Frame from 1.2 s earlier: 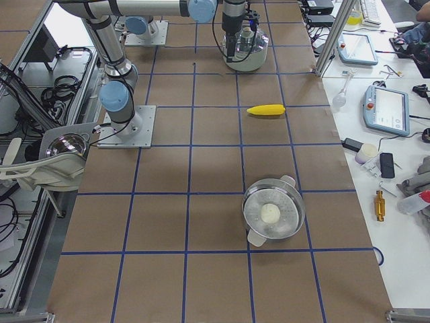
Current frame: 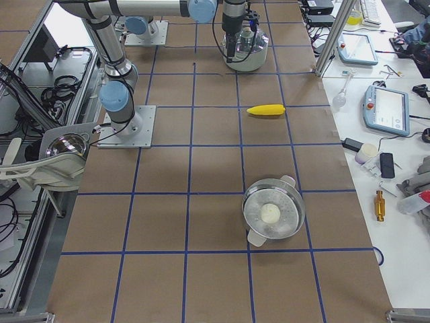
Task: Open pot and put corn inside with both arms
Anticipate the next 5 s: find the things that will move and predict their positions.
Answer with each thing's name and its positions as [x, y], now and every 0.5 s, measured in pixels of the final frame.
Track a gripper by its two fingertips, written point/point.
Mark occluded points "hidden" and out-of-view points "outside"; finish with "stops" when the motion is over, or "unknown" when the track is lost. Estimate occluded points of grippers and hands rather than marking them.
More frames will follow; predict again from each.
yellow corn cob: [266, 110] [266, 110] [266, 110] [266, 110] [266, 110] [266, 110] [266, 110] [266, 110] [268, 108] [271, 104] [274, 100]
glass pot lid: [245, 38] [245, 38] [245, 38] [245, 38] [245, 38] [245, 38] [245, 38] [245, 37] [245, 30] [246, 19] [246, 7]
left gripper: outside outside outside outside outside [243, 23]/[243, 18] [245, 28]/[245, 23] [248, 33]/[248, 29] outside outside outside
right gripper: [230, 62]/[230, 56] [230, 62]/[230, 56] [230, 62]/[230, 56] [230, 63]/[230, 57] [233, 67]/[233, 60] [239, 74]/[239, 67] [252, 90]/[251, 83] [265, 106]/[264, 99] [272, 111]/[271, 105] [275, 108]/[274, 102] [278, 105]/[277, 99]

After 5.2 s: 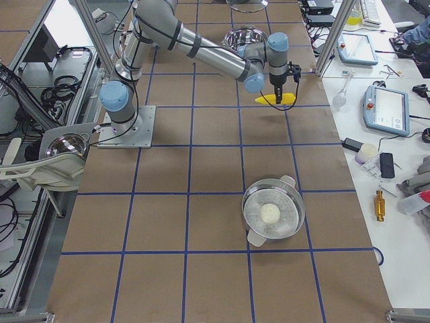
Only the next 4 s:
yellow corn cob: [275, 99] [268, 74] [261, 50] [254, 39] [247, 36] [246, 43] [247, 48] stops
glass pot lid: [247, 2] [241, 8] [235, 14] [232, 18] [232, 22] stops
right gripper: [279, 104]/[278, 98] [271, 79]/[271, 73] [264, 54]/[263, 48] [257, 43]/[256, 37] [250, 40]/[249, 35] [252, 39]/[251, 32] [252, 40]/[252, 34] [245, 47]/[245, 41] [239, 54]/[239, 48]

